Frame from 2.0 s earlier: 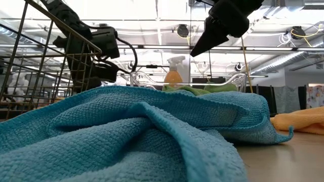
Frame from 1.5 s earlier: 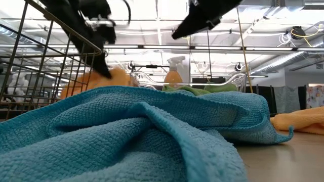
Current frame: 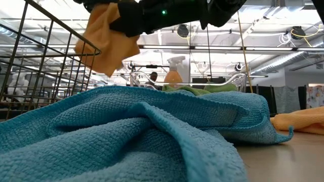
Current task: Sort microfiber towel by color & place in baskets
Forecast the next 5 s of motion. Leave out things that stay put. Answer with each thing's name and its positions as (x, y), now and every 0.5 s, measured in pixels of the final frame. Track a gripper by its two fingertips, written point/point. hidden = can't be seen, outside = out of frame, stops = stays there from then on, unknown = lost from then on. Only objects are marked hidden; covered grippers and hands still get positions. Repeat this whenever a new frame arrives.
orange microfiber towel: (107, 39) (125, 38) (169, 37) (144, 30) (144, 30) (147, 27) (147, 21) (146, 18) (146, 15) (148, 13) (151, 13)
robot's left gripper: (120, 2)/(120, 1) (115, 12)/(112, 6) outside outside outside/(146, 0) (146, 14)/(147, 23) (149, 12)/(149, 13) (150, 2)/(150, 2) (149, 2)/(149, 2) outside outside
robot's right gripper: (112, 25)/(118, 24) (127, 27)/(127, 27) (167, 26)/(167, 26) (145, 12)/(145, 12) (145, 11)/(145, 11) (146, 3)/(146, 3) outside/(149, 1) (180, 38)/(181, 42) outside outside (153, 7)/(156, 3)

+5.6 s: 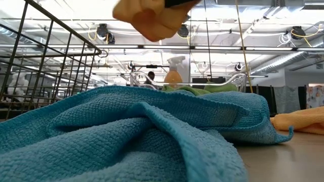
orange microfiber towel: (154, 13) (153, 14) (153, 14) (152, 13) (133, 9) (109, 6) hidden hidden hidden hidden (171, 2)
robot's right gripper: (165, 4)/(165, 4) (163, 1)/(163, 1) (164, 4)/(164, 4) (165, 5)/(165, 5) (189, 27)/(189, 27) (203, 31)/(201, 32) (197, 5)/(195, 11) outside outside outside outside

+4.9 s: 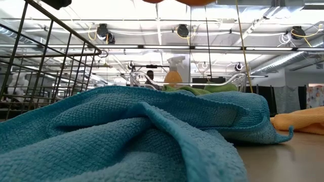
orange microfiber towel: (182, 1) (128, 4) (40, 11) (30, 57) (29, 78) (29, 83) (26, 94) (25, 97) stops
robot's left gripper: outside outside outside (39, 37)/(36, 34) (40, 63)/(35, 55) (32, 64)/(17, 45) (39, 32)/(20, 11) outside (116, 4)/outside (122, 2)/outside (125, 13)/(122, 9)
robot's right gripper: outside outside outside outside outside outside outside (282, 25)/(274, 36) (295, 43)/(286, 46) (304, 79)/(297, 81) (313, 121)/(309, 119)

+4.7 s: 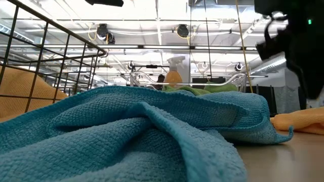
orange microfiber towel: (303, 121) (302, 123) (298, 114) (284, 84) (248, 40) (209, 22) (195, 22) (183, 24) (187, 22) (188, 27) (178, 41)
robot's left gripper: (123, 4)/outside (126, 12)/(123, 8) (128, 9)/(125, 4) (132, 0)/outside outside outside outside (166, 4)/outside outside outside outside
robot's right gripper: (314, 99)/(309, 99) (319, 131)/(313, 128) (318, 135)/(317, 134) (290, 69)/(290, 70) outside outside outside outside outside outside outside

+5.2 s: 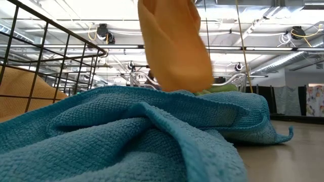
orange microfiber towel: (175, 47) (169, 47) (155, 44) (145, 36) (144, 32) (146, 33) (146, 34) (145, 34) (141, 33) (138, 30) (155, 19)
robot's right gripper: outside outside outside outside/(180, 9) (160, 16)/(154, 18) (177, 22)/(180, 18) (155, 6)/(161, 16) outside/(189, 7) outside/(156, 2) (130, 7)/(135, 19) outside

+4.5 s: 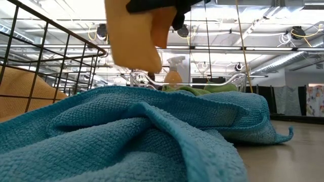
orange microfiber towel: (138, 30) (155, 19) (159, 12) (163, 8) (163, 5) (163, 4) (167, 4) (176, 3) hidden hidden hidden
robot's right gripper: (130, 7)/(135, 19) outside outside outside outside outside outside outside outside outside outside

